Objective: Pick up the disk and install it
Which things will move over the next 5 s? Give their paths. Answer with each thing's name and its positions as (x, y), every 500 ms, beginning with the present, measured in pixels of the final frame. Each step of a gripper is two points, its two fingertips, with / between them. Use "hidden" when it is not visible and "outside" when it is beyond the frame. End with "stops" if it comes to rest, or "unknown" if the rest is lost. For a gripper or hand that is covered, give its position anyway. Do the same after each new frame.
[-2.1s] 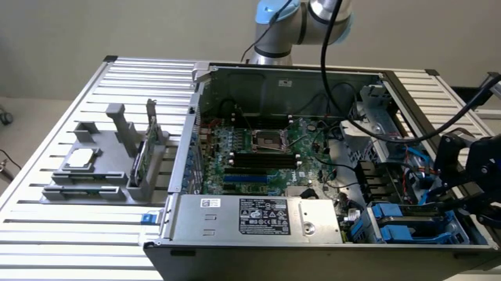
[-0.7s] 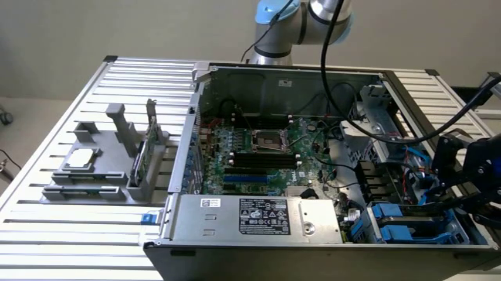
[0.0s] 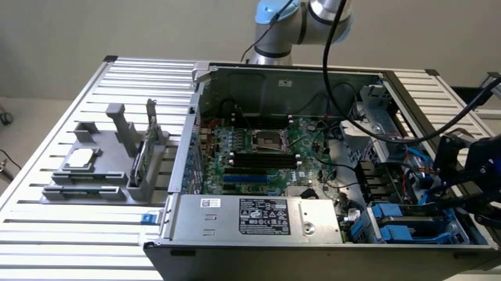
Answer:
gripper: (444, 204)/(434, 192) (444, 205)/(434, 192) (440, 200)/(437, 196) (440, 199)/(437, 195) (439, 197)/(436, 193) (438, 196)/(434, 192) (438, 195)/(435, 191) (440, 196)/(437, 191) (440, 196)/(438, 191) (434, 196)/(432, 191) (431, 196)/(428, 191)

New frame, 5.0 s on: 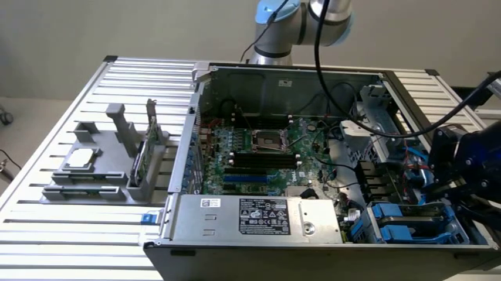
gripper: (431, 196)/(428, 191) (429, 196)/(427, 192) (426, 196)/(424, 192) (425, 196)/(423, 192) (426, 200)/(424, 196) (428, 204)/(425, 199) (429, 205)/(426, 200) (431, 204)/(428, 200) (433, 204)/(430, 199) (434, 204)/(431, 200) (434, 208)/(431, 203)

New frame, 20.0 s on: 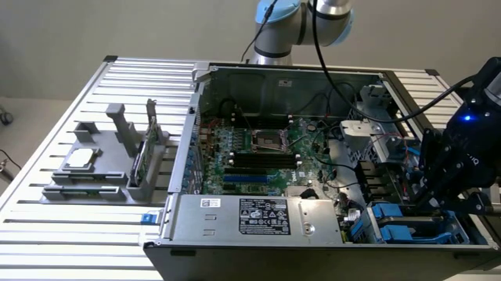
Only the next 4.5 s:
gripper: (424, 206)/(422, 202) (426, 206)/(424, 202) (426, 206)/(424, 202) (426, 207)/(424, 202) (424, 207)/(422, 203) (424, 207)/(422, 203) (427, 208)/(422, 199) (432, 204)/(427, 194) (439, 197)/(434, 187) (447, 190)/(441, 180)

